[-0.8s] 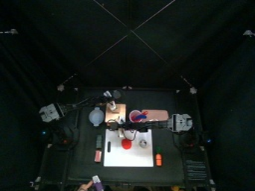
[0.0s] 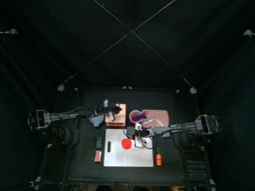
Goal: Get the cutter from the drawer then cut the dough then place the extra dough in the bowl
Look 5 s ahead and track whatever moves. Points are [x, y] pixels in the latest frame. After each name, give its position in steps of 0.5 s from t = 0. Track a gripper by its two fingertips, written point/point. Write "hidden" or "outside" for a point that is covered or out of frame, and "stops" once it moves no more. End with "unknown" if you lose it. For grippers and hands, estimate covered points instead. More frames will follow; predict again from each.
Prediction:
left gripper: [122, 109]/[118, 102] [120, 117]/[117, 112] [117, 124]/[116, 122] [115, 132]/[115, 132] [113, 132]/[113, 131] [112, 132]/[111, 131] [110, 132]/[110, 131] [110, 131]/[110, 130] [109, 130]/[109, 130] [111, 130]/[110, 129] [112, 130]/[112, 129]
right gripper: [137, 143]/[137, 134] [139, 144]/[139, 136] [140, 144]/[140, 138] [142, 145]/[142, 141] [136, 145]/[136, 141] [130, 145]/[130, 140] [126, 144]/[126, 140] [126, 144]/[126, 140] [126, 144]/[126, 140] [128, 143]/[127, 138] [129, 142]/[129, 136]

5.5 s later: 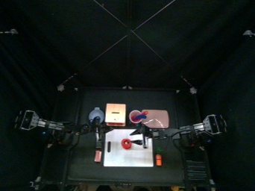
left gripper: [114, 130]/[113, 128] [116, 134]/[116, 131] [119, 139]/[119, 135] [121, 143]/[121, 137] [122, 144]/[123, 139] [124, 146]/[124, 141] [124, 145]/[125, 142] stops
right gripper: [131, 142]/[130, 134] [131, 141]/[131, 134] [132, 141]/[131, 135] [132, 142]/[132, 137] [131, 145]/[130, 140] [130, 146]/[129, 141] [130, 146]/[129, 141] stops

